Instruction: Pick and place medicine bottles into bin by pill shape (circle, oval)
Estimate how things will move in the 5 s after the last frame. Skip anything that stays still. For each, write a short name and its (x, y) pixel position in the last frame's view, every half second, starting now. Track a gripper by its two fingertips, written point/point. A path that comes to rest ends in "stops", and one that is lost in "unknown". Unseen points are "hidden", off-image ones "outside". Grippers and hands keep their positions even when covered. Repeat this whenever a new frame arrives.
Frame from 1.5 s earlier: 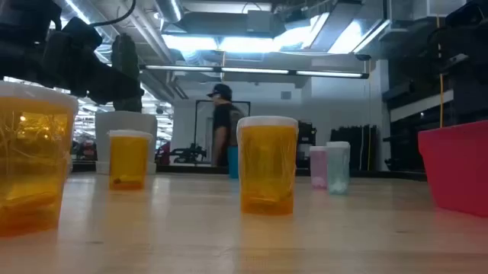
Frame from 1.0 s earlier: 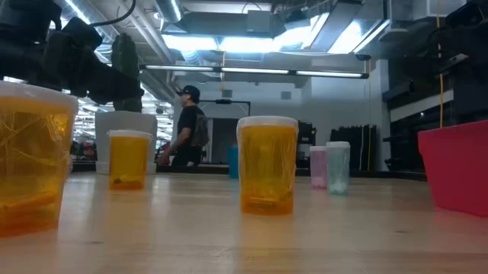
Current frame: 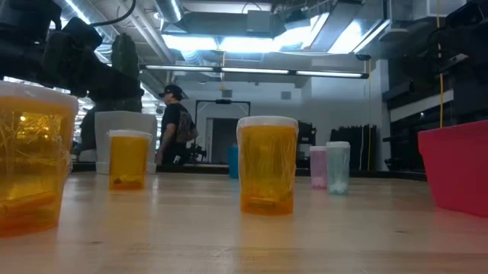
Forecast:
robot's right gripper: (436, 37)/(396, 61) (418, 26)/(388, 57) (404, 37)/(384, 64) (385, 78)/(382, 95) (359, 123)/(359, 128) (351, 150)/(349, 153) (336, 166)/(335, 166) (335, 166)/(334, 166) (317, 152)/(318, 152) (271, 115)/(274, 116) (261, 133)/(266, 134)

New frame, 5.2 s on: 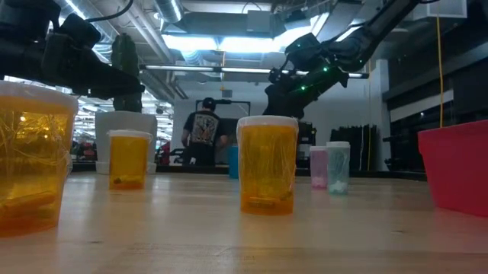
robot's right gripper: (256, 126)/(263, 128) (286, 101)/(289, 107) (351, 117)/(349, 126) (456, 126)/(462, 133) (476, 124)/(484, 132) (481, 148)/(486, 151) (467, 166)/(471, 166) (451, 173)/(456, 170) (451, 173)/(457, 170) (446, 172)/(450, 170) (440, 171)/(444, 169)

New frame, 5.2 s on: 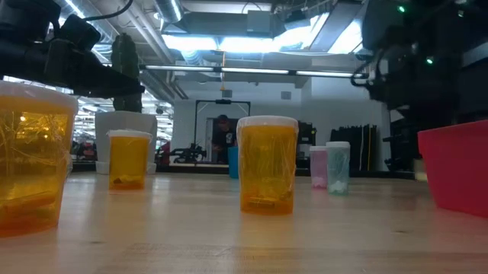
robot's right gripper: (414, 157)/(418, 156) (284, 85)/(288, 86) (255, 124)/(259, 125) (245, 120)/(253, 122) (293, 117)/(297, 119) (366, 151)/(367, 151) (355, 149)/(350, 152) (341, 166)/(335, 166) (329, 160)/(323, 160) (323, 154)/(317, 155) (318, 161)/(314, 161)

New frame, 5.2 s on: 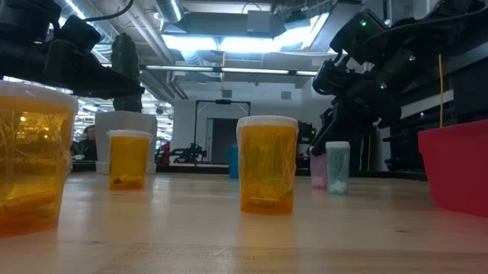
pink pill bottle: (319, 167) (319, 167) (316, 163) hidden (281, 103) (267, 117) hidden hidden hidden hidden hidden
robot's right gripper: (312, 155)/(308, 156) (314, 157)/(310, 157) (308, 156)/(308, 156) (288, 131)/(291, 131) (277, 96)/(283, 95) (261, 109)/(267, 111) (256, 105)/(264, 108) (250, 106)/(260, 110) (249, 110)/(256, 116) (289, 135)/(291, 138) (293, 136)/(292, 140)

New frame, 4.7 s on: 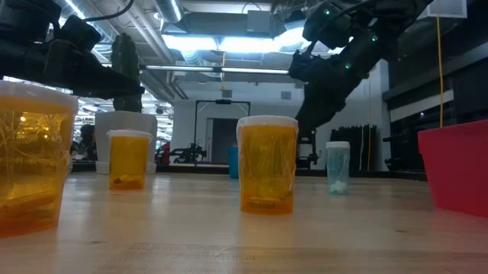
robot's right gripper: (291, 136)/(292, 139) (292, 149)/(292, 151) (280, 167)/(281, 166) (265, 159)/(266, 159) (262, 156)/(264, 156) (258, 151)/(261, 152) (245, 126)/(249, 125) (250, 106)/(254, 107) (252, 99)/(257, 101) (252, 101)/(260, 103) (253, 94)/(261, 96)

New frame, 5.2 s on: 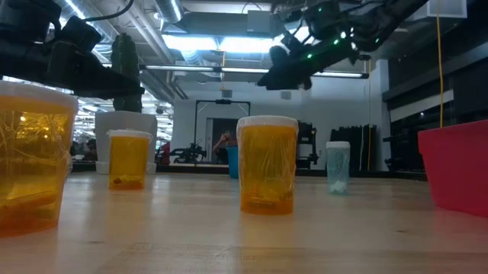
light green pill bottle: (338, 167) (338, 167) (338, 167) (338, 167) (338, 167) (338, 167) (338, 167) (327, 161) (314, 154) (271, 119) (256, 94)
robot's right gripper: (259, 85)/(267, 89) (300, 74)/(302, 82) (367, 101)/(361, 111) (380, 107)/(373, 119) (373, 127)/(366, 142) (363, 158)/(360, 168) (356, 161)/(349, 171) (340, 153)/(332, 163) (337, 155)/(332, 160) (271, 112)/(272, 112) (257, 96)/(261, 96)

